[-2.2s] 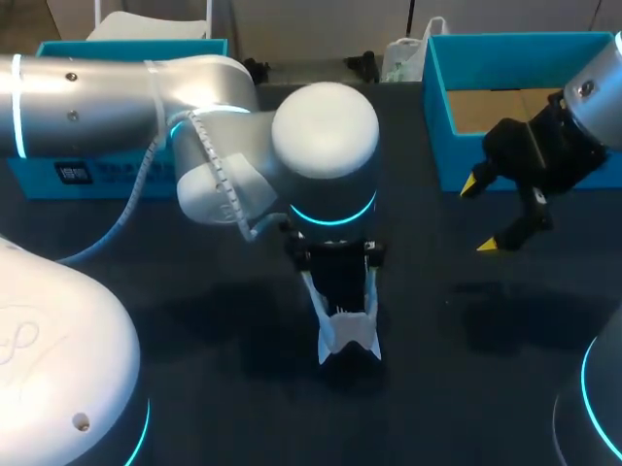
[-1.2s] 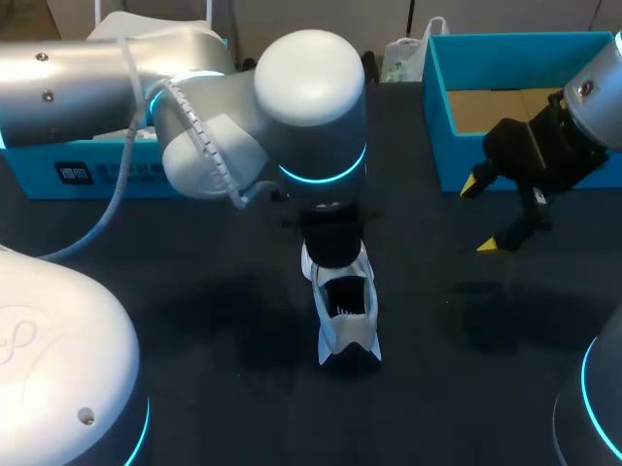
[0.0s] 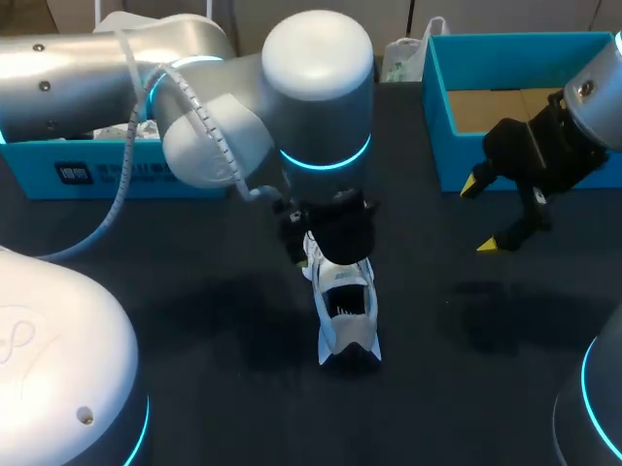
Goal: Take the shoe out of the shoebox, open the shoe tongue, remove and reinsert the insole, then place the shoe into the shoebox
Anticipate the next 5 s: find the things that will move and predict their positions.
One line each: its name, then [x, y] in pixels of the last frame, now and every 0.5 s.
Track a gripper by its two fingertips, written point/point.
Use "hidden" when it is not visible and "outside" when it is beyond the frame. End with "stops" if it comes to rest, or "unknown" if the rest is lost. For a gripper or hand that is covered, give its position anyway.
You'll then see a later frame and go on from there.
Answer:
beige and white sneaker: [341, 295] [341, 295] [341, 295] [341, 295] [341, 295] [341, 295] [341, 292] [328, 269] [312, 213] [303, 179] [292, 152]
robot's left gripper: [353, 241]/[308, 261] [351, 239]/[307, 272] [347, 255]/[326, 303] [341, 292]/[347, 331] [341, 297]/[344, 347] [354, 319]/[357, 361] [353, 341]/[355, 360] [339, 338]/[341, 346] [319, 283]/[320, 290] [301, 232]/[301, 239] [299, 228]/[299, 235]

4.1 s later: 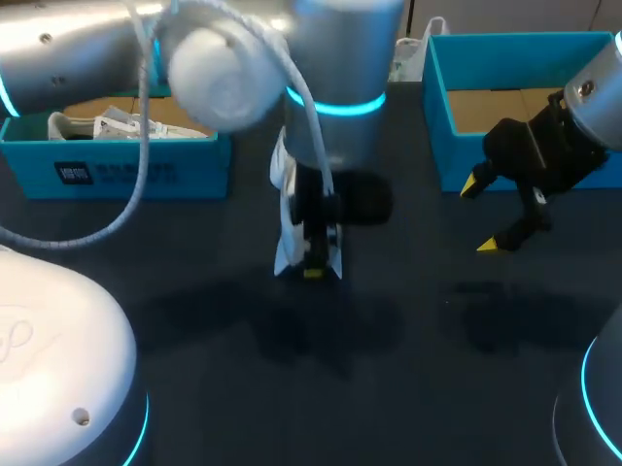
beige and white sneaker: [307, 197] [301, 172] [287, 145] [254, 114] [206, 79] [154, 47] [110, 32] [81, 26] [57, 21] stops
robot's left gripper: [312, 269]/[313, 277] [299, 228]/[299, 235] [295, 220]/[295, 227] [248, 174]/[248, 180] [210, 126]/[211, 131] [151, 85]/[152, 90] [92, 56]/[90, 60] [46, 46]/[43, 51] [29, 51]/[27, 56] [30, 47]/[27, 51] [27, 43]/[24, 47]

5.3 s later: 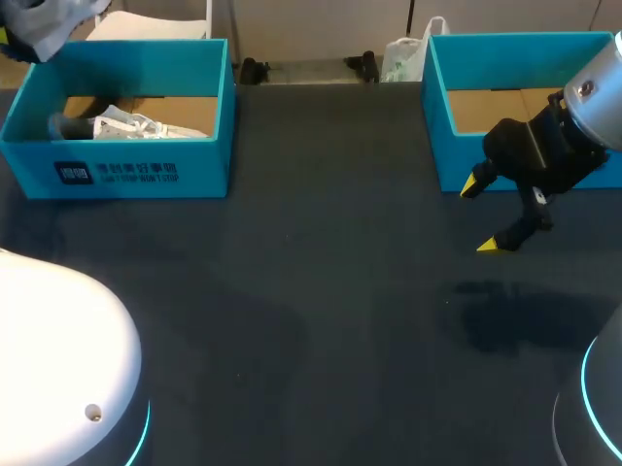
beige and white sneaker: [52, 16] [65, 16] [79, 24] [87, 35] [101, 45] [119, 58] [133, 75] [143, 92] [144, 99] stops
robot's left gripper: [7, 37]/[1, 40] outside outside outside [22, 45]/[14, 45] [43, 58]/[35, 57] [60, 76]/[53, 75] [74, 89]/[67, 88] [81, 97]/[69, 95] [92, 86]/[54, 82] [74, 68]/[28, 68]

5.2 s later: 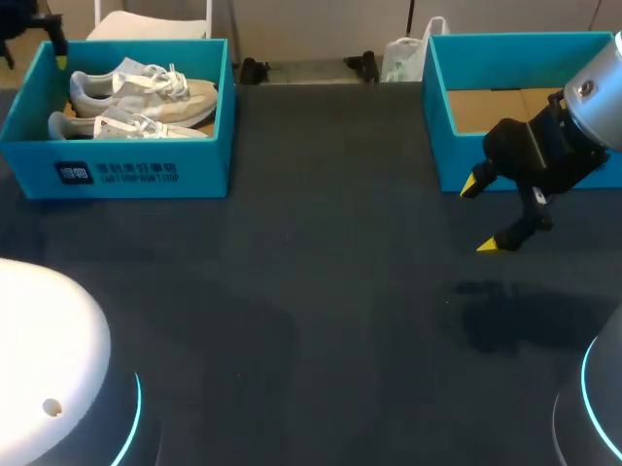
white sneaker with black N logo: [129, 142] [129, 142] [129, 142] [129, 142] [129, 142] [129, 142] [130, 142] [131, 142] [119, 120] [94, 85] [79, 51]
robot's left gripper: [59, 66]/[12, 66] [53, 72]/[5, 71] [52, 100]/[7, 97] [67, 123]/[23, 120] [71, 131]/[30, 129] [80, 134]/[43, 133] [80, 141]/[47, 139] [73, 146]/[54, 145] [48, 130]/[41, 129] [17, 84]/[9, 82] outside

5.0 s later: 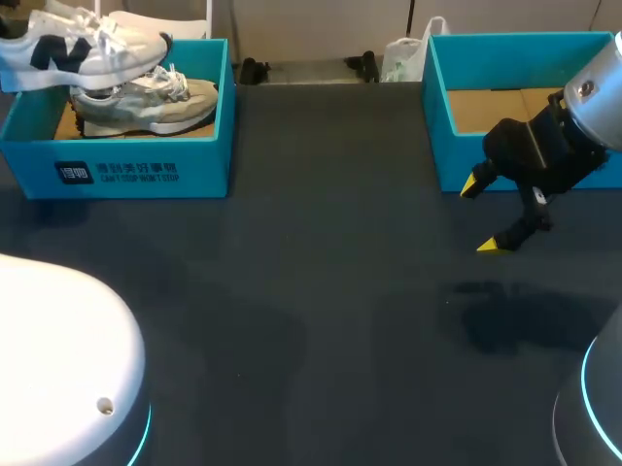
white sneaker with black N logo: [79, 51] [80, 46] [99, 51] [132, 90] [167, 141] [204, 195] [245, 232] [275, 252] [280, 257] [287, 257] [306, 258]
robot's left gripper: outside outside [14, 53]/[6, 51] [40, 85]/[31, 83] [74, 134]/[64, 131] [111, 186]/[101, 183] [144, 221]/[134, 218] [175, 243]/[165, 240] [177, 243]/[167, 239] [177, 244]/[166, 241] [200, 254]/[190, 251]

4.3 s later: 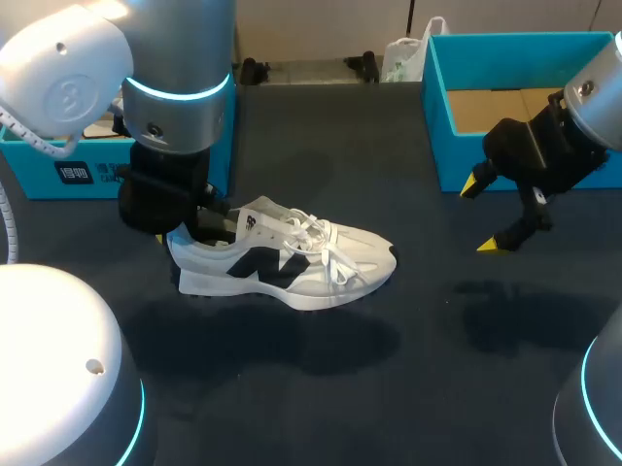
white sneaker with black N logo: [280, 257] [299, 258] [318, 258] [333, 288] [340, 291] stops
robot's left gripper: [177, 243]/[167, 239] [186, 248]/[176, 245] [220, 261]/[210, 260] [240, 282]/[232, 280] [252, 287]/[244, 285] [272, 278]/[239, 273] [276, 249]/[222, 250] [257, 228]/[204, 250] [234, 228]/[186, 258] [236, 223]/[193, 256] [218, 218]/[188, 256]

